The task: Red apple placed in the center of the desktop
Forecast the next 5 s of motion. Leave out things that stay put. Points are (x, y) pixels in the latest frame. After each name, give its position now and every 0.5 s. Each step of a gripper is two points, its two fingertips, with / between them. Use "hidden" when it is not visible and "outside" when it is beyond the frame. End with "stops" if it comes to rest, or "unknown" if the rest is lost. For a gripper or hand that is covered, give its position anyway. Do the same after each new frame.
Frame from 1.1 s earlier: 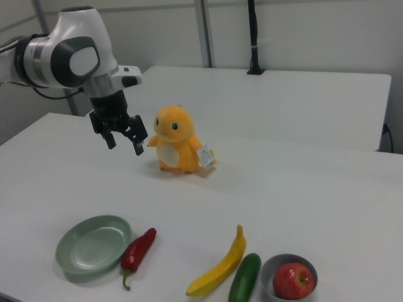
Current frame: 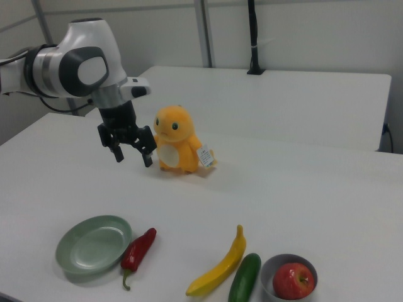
red apple: (293, 281) (293, 281) (293, 281) (293, 281) (293, 281) (293, 281) (294, 281) (294, 281) (294, 281) (295, 279) (280, 253)
gripper: (149, 165)/(122, 161) (192, 179)/(164, 173) (237, 211)/(209, 197) (284, 236)/(246, 231) (297, 235)/(256, 250) (304, 251)/(267, 271) (308, 260)/(272, 281) (308, 263)/(274, 284) (305, 268)/(280, 283) (305, 267)/(280, 282) (301, 252)/(276, 267)

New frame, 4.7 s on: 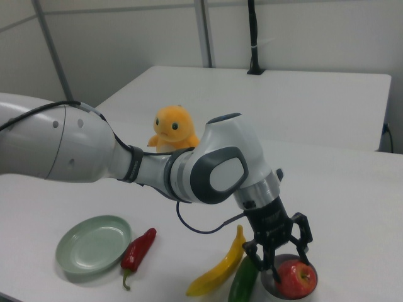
red apple: (295, 279) (273, 240) (245, 211) (209, 197) (181, 190) (168, 196) (156, 201) (155, 206) (154, 210) (155, 211) (158, 208)
gripper: (305, 265)/(281, 280) (292, 239)/(267, 253) (258, 194)/(232, 205) (219, 178)/(196, 185) (183, 182)/(161, 185) (166, 195)/(146, 197) (164, 195)/(145, 196) (165, 194)/(143, 196) (167, 193)/(140, 195) (168, 183)/(141, 185) (145, 147)/(119, 141)

